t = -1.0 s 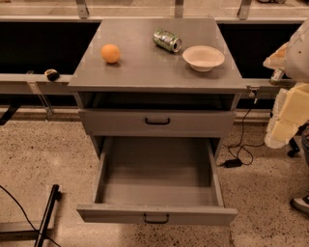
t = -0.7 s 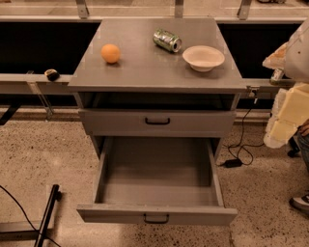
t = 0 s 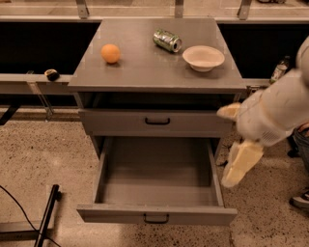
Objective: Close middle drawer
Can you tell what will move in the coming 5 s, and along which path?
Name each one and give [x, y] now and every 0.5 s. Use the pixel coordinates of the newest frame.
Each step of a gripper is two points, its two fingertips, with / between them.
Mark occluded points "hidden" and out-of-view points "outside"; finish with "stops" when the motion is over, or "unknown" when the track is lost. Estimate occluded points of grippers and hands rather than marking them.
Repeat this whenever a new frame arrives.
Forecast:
robot gripper: [218, 113]/[227, 185] [211, 122]/[224, 192] [205, 131]/[221, 199] [199, 145]/[217, 209] [194, 166]/[212, 227] [190, 191]/[204, 240] [189, 211]/[193, 233] [190, 222]/[190, 226] [189, 223]/[190, 227] [188, 223]/[189, 227] [184, 224]/[185, 228]

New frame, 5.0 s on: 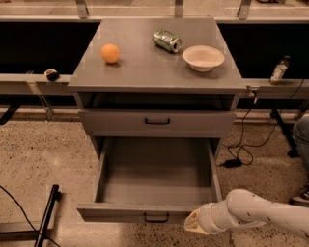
gray drawer with black handle: [157, 179] [156, 176] [156, 172] [156, 168] [157, 163] [157, 160] [157, 158] [157, 156] stops
robot gripper: [184, 224]/[185, 228] [181, 214]/[181, 218] [178, 204]/[178, 207] [179, 197]/[179, 200] [179, 190]/[179, 193] [180, 183]/[180, 186] [179, 175]/[179, 179] [178, 168]/[178, 172] [178, 163]/[178, 166] [178, 163]/[178, 166] [181, 165]/[180, 167]

